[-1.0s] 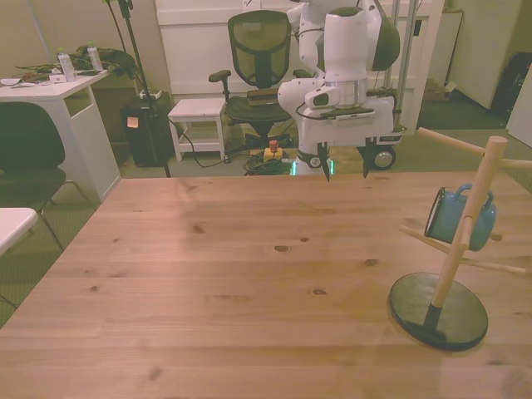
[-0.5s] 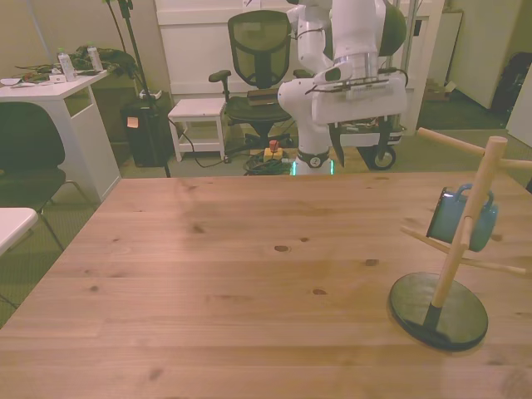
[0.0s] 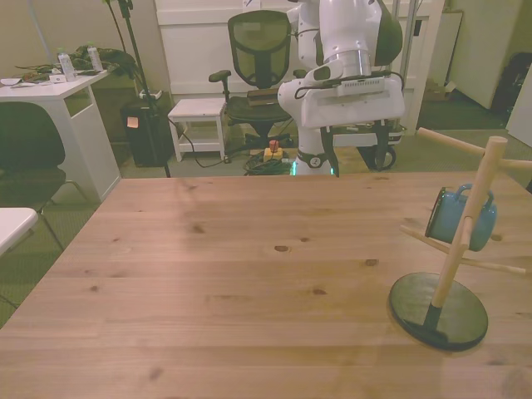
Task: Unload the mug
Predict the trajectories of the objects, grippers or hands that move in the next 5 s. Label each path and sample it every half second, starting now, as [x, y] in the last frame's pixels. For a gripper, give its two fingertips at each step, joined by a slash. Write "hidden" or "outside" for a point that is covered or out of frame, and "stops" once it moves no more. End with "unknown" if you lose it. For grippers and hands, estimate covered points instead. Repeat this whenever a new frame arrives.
blue enamel mug: [461, 219] [465, 219] [464, 219] [462, 219] [463, 219] [465, 220] [464, 219] [460, 216] [455, 212] [460, 209] [474, 204]
gripper: [339, 170]/[378, 165] [358, 181]/[398, 175] [407, 203]/[446, 194] [442, 220]/[479, 207] [463, 231]/[497, 217] [467, 229]/[492, 219] [471, 224]/[480, 220] [476, 219]/[476, 219] [472, 212]/[472, 212] [478, 209]/[478, 209] [494, 203]/[494, 203]

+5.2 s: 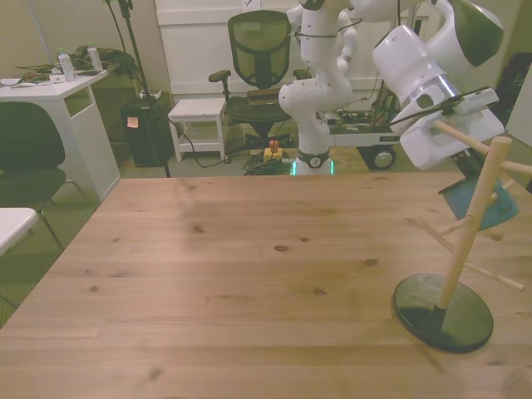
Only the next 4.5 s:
blue enamel mug: [480, 202] [497, 198] [495, 204] [433, 154] [376, 141] [326, 183] [303, 215] [302, 223] stops
gripper: [499, 197]/[499, 197] [516, 192]/[516, 192] [506, 200]/[506, 200] [434, 163]/[434, 163] [391, 134]/[391, 134] [335, 186]/[335, 186] [323, 222]/[323, 222] [321, 227]/[321, 227] [314, 225]/[324, 225] [312, 176]/[337, 175]

